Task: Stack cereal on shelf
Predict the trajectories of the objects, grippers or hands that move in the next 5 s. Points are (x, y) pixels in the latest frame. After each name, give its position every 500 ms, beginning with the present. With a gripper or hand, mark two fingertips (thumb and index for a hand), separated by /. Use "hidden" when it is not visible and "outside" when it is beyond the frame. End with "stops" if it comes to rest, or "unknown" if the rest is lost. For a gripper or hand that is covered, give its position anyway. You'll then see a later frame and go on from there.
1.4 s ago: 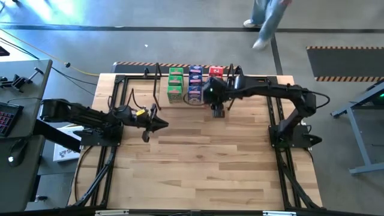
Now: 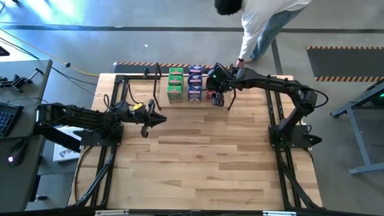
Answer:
black floor mat with striped edges: (176, 79) (178, 75) (191, 60) (205, 51) (221, 47) (232, 41) (245, 36) (257, 30) (268, 23) (281, 20) (295, 23)
hand of person in white shirt on the left: (237, 65)/(239, 68) (239, 53)/(239, 56) (232, 14)/(231, 18) outside outside outside outside outside outside outside outside
robot's left gripper: (167, 119)/(167, 120) (166, 114)/(166, 114) (163, 113)/(163, 113) (159, 112)/(159, 112) (155, 109)/(155, 109) (150, 109)/(150, 109) (149, 108)/(149, 108) (151, 110)/(151, 110) (149, 102)/(149, 102) stops
robot's right gripper: (211, 95)/(212, 86) (208, 99)/(209, 93) (209, 110)/(209, 109) (227, 115)/(227, 115) (240, 115)/(240, 115) (243, 114)/(243, 114) (243, 112)/(243, 112) (243, 106)/(243, 106) stops

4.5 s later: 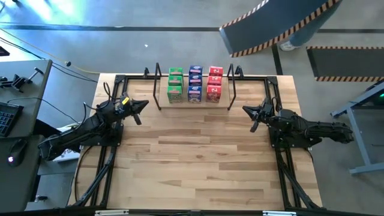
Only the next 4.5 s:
black floor mat with striped edges: (281, 20) (295, 23) (293, 29) (290, 36) (287, 42) (294, 55) (301, 68) (307, 83) (312, 98) (317, 114)
hand of person in white shirt on the right: outside outside outside outside (336, 55)/(337, 61) (347, 97)/(349, 105) (358, 139)/(361, 149) outside outside outside

